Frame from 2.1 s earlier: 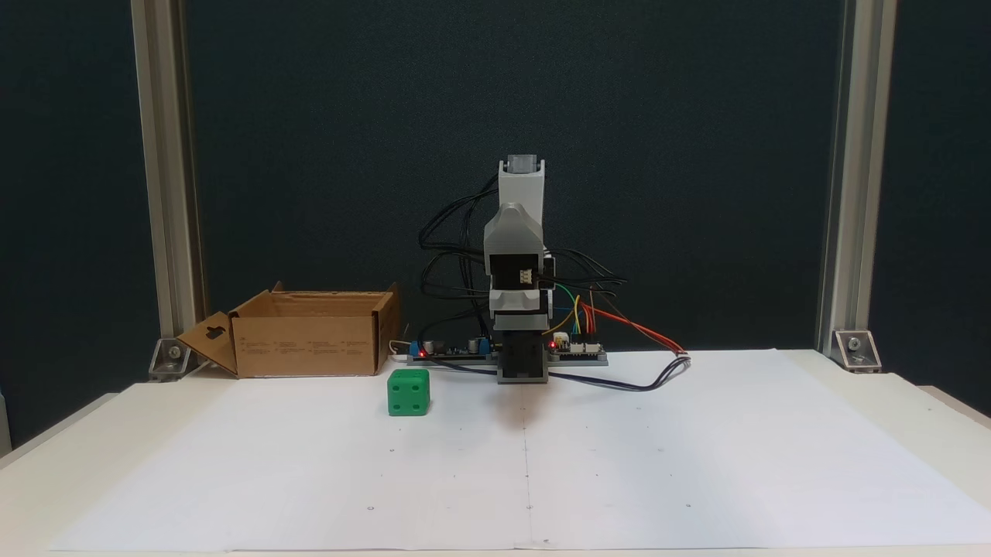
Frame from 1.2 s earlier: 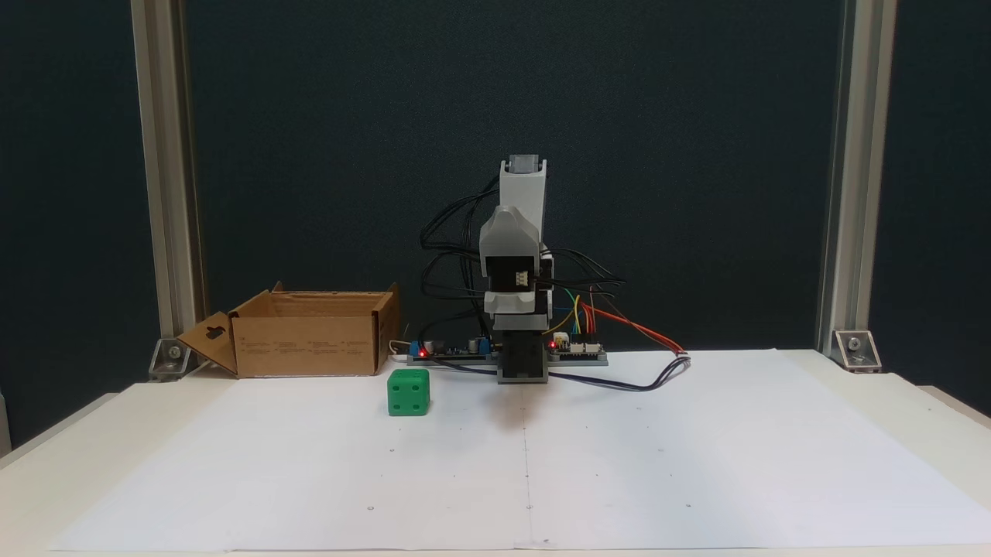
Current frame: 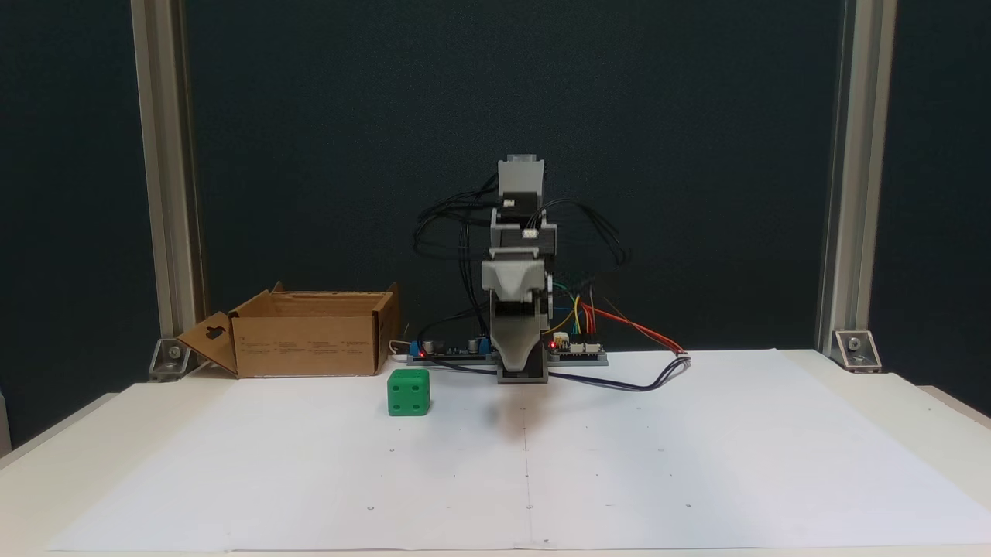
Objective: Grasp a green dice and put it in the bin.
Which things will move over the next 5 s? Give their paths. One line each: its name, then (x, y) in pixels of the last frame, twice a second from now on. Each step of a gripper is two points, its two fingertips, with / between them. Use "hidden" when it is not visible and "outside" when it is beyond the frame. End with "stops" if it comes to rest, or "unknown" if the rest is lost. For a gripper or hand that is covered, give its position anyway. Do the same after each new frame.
grey robot gripper: (511, 296)/(514, 368) (483, 268)/(499, 308) (461, 274)/(482, 288) (443, 280)/(462, 281) (406, 298)/(427, 295) (402, 305)/(424, 301) (400, 327)/(421, 322) (397, 352)/(416, 348) (394, 360)/(414, 354) (392, 363)/(413, 356) (391, 369)/(414, 361)

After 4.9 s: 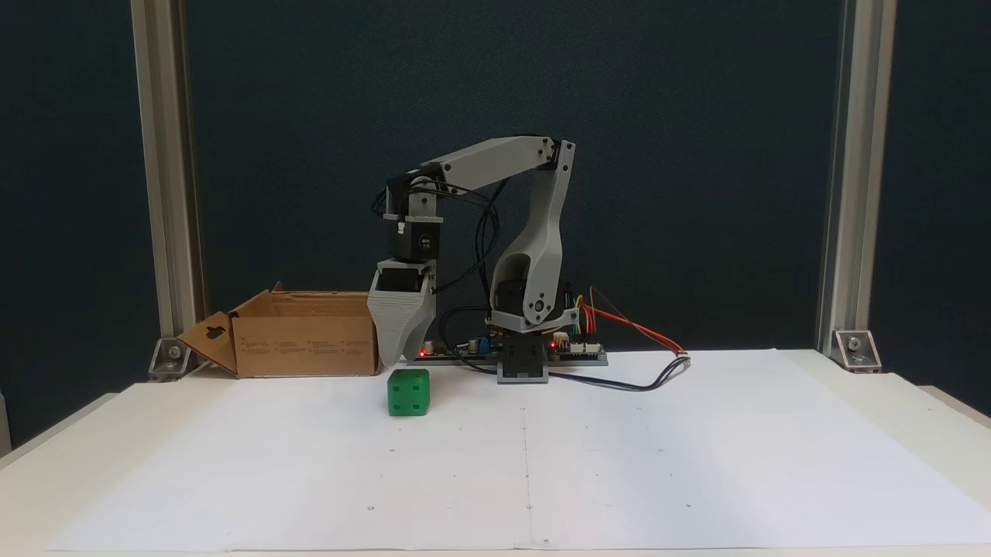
green dice: (409, 391) (409, 391) (409, 391) (409, 391) (409, 391) (409, 391) (409, 391) (415, 382) (409, 330) (370, 238) (320, 248)
grey robot gripper: (389, 367)/(412, 359) (401, 378)/(421, 370) (392, 385)/(415, 376) (392, 395)/(415, 384) (392, 405)/(415, 393) (394, 411)/(416, 398) (396, 415)/(416, 401) (401, 406)/(421, 393) (389, 352)/(418, 347) (337, 248)/(386, 259) (293, 255)/(341, 265)

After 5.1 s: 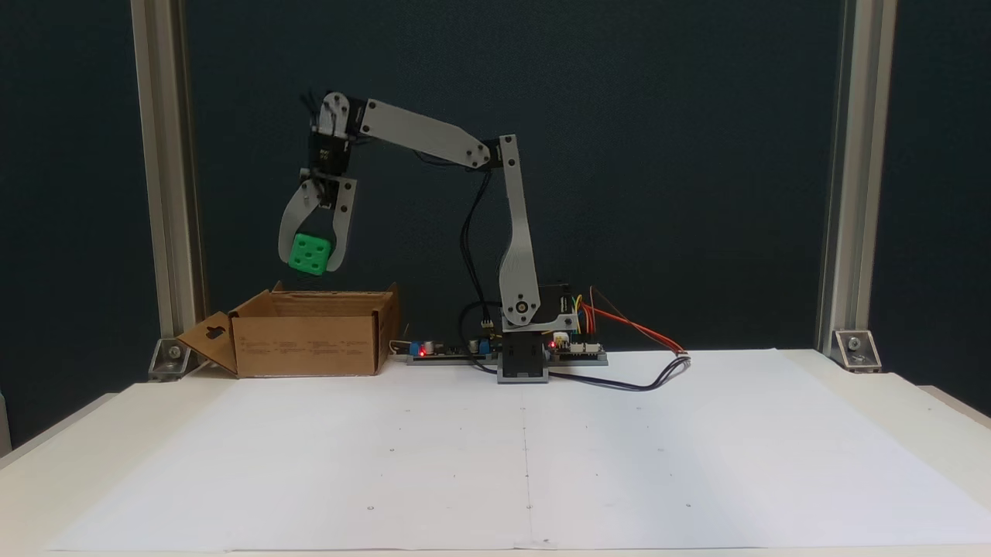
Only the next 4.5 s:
green dice: (310, 255) (310, 306) hidden hidden hidden hidden hidden hidden hidden hidden
grey robot gripper: (285, 261)/(331, 271) (288, 314)/(334, 317) (259, 316)/(317, 328) (212, 195)/(280, 249) (461, 132)/(486, 218) (532, 238)/(530, 311) (520, 319)/(520, 391) (520, 275)/(520, 297) (517, 201)/(517, 212) (509, 200)/(511, 209)

